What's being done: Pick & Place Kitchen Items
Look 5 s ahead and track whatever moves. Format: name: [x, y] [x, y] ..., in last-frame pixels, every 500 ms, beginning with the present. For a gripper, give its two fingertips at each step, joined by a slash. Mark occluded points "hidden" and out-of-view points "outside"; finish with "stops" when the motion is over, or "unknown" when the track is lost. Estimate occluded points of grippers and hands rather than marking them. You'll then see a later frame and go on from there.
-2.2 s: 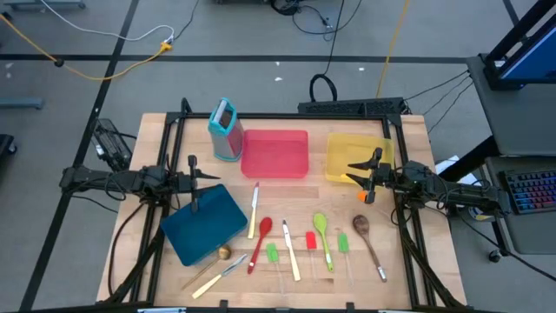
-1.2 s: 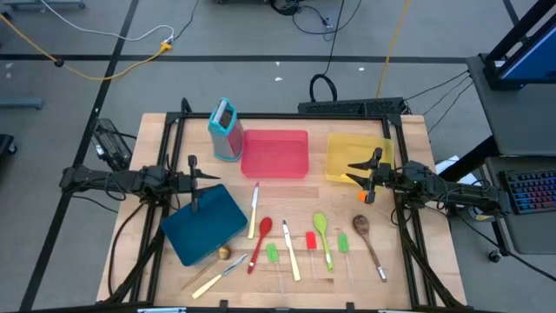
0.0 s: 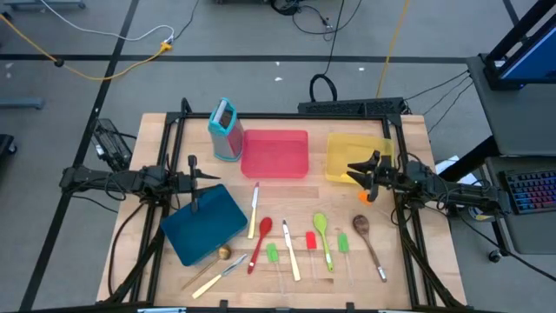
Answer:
robot's left gripper: [221, 179]/[221, 186] [220, 178]/[220, 185] [211, 171]/[210, 177] [210, 164]/[210, 171] [213, 171]/[212, 178] [262, 174]/[263, 181] [269, 210]/[270, 217] [248, 245]/[251, 251] [222, 272]/[226, 277] [207, 254]/[212, 259] [214, 257]/[218, 262]
robot's right gripper: [347, 173]/[348, 167] [353, 156]/[355, 151] [352, 157]/[354, 153] [350, 160]/[353, 154] [352, 165]/[352, 158] [344, 177]/[344, 169] stops

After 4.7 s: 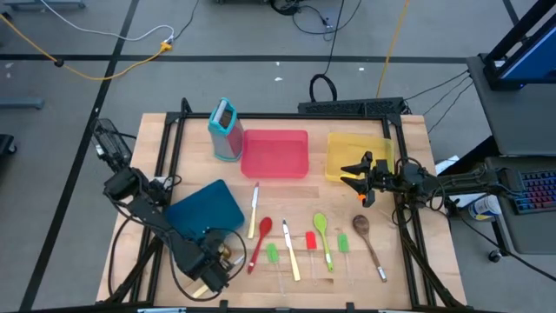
gold metal spoon: [209, 265] [210, 265] [210, 266] [211, 267] [211, 267] [210, 267] [213, 264] [223, 258] hidden [206, 213] [206, 212]
robot's left gripper: [204, 247]/[209, 251] [213, 257]/[217, 262] [213, 258]/[217, 263] [215, 258]/[219, 263] [218, 262]/[222, 267] [217, 262]/[220, 268] [220, 262]/[221, 263] [235, 248]/[235, 248] [219, 204]/[219, 204] [216, 209]/[216, 209] [212, 208]/[213, 210]

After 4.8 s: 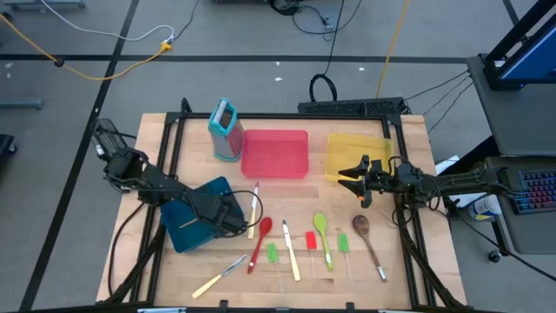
red spoon: [260, 243] [260, 243] [260, 243] [260, 243] [260, 243] [260, 243] [260, 243] [260, 242] [261, 241] [267, 237] [253, 221]
robot's left gripper: [210, 208]/[211, 210] [211, 206]/[212, 209] [240, 212]/[241, 214] [259, 228]/[260, 231] [257, 227]/[260, 234] [262, 242]/[266, 248] [260, 240]/[264, 245] [260, 238]/[264, 243] [263, 238]/[264, 241] [276, 236]/[277, 238] [271, 222]/[271, 223]

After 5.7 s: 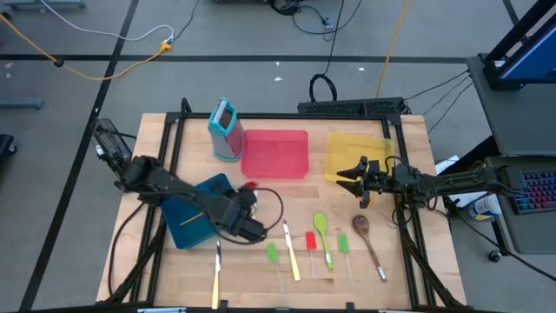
red spoon: [232, 198] [213, 199] [209, 204] stops
robot's left gripper: [230, 194]/[231, 196] [213, 196]/[214, 198] [206, 201]/[208, 203] [206, 201]/[208, 203] [212, 203]/[214, 206] [212, 203]/[215, 206] [211, 201]/[216, 208] [206, 199]/[211, 206] [231, 178]/[236, 184] [256, 173]/[261, 181] [253, 166]/[259, 173]
robot's right gripper: [337, 182]/[338, 175] [337, 183]/[337, 176] [336, 183]/[336, 176] [336, 184]/[336, 177] [336, 184]/[336, 177] [336, 184]/[336, 177] [336, 184]/[336, 177] [337, 189]/[336, 182] [327, 204]/[327, 195] [316, 213]/[319, 205] [323, 224]/[327, 217]

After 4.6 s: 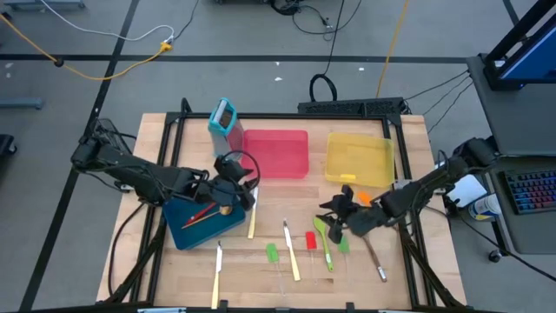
lime green spoon: [324, 239] [324, 239] [324, 239] [323, 240] [321, 239] [322, 237] [325, 231] [326, 217] [317, 205] [313, 204] [318, 208]
green spatula with clear handle: [346, 256] [346, 256] [346, 256] [346, 256] [346, 256] [346, 256] [351, 249] [359, 238] stops
robot's left gripper: [255, 170]/[260, 177] [253, 166]/[259, 173] [252, 155]/[258, 163] [250, 150]/[256, 156] [250, 150]/[257, 156] [250, 150]/[257, 157] [251, 152]/[257, 159] [256, 166]/[261, 173] [271, 190]/[276, 197] [288, 202]/[292, 210] [299, 203]/[301, 212]
robot's right gripper: [316, 216]/[319, 207] [323, 228]/[327, 221] [321, 237]/[325, 230] [320, 237]/[324, 231] [321, 233]/[324, 228] [321, 230]/[322, 227] [320, 227]/[320, 225] [317, 216]/[317, 214] [311, 200]/[311, 198] [300, 211]/[300, 209] [304, 208]/[304, 206]

